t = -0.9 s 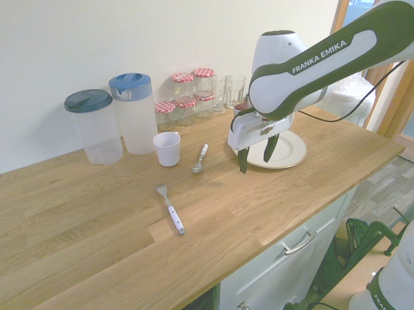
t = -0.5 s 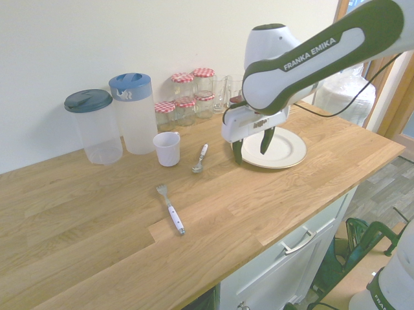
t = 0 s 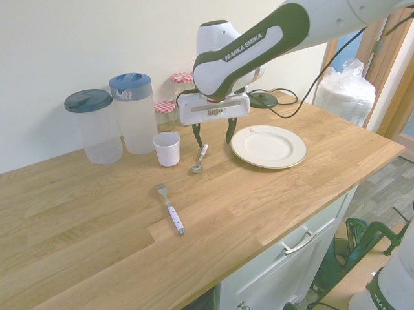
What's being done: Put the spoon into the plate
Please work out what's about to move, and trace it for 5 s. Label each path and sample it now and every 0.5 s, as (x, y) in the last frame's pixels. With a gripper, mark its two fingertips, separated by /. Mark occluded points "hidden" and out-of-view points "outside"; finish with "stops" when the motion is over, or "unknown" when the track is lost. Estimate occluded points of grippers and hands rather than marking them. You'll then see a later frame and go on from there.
spoon with white handle: (201, 159) (201, 159) (201, 159) (201, 159) (201, 159) (201, 159) (203, 155) (211, 140) (220, 127) (237, 120) (261, 124)
gripper: (228, 141)/(203, 145) (223, 143)/(198, 146) (222, 150)/(198, 152) (218, 150)/(193, 152) (215, 151)/(193, 152) (209, 152)/(196, 153) (203, 152)/(201, 152) (207, 133)/(205, 133) (221, 116)/(220, 116) (241, 104)/(239, 104) (268, 110)/(267, 110)

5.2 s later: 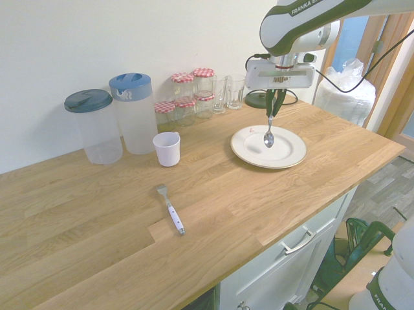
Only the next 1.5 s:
spoon with white handle: (270, 125) (268, 140) (265, 144) (264, 144)
gripper: (273, 114)/(272, 114) (270, 128)/(269, 128) (265, 138)/(264, 138) (264, 136)/(261, 136)

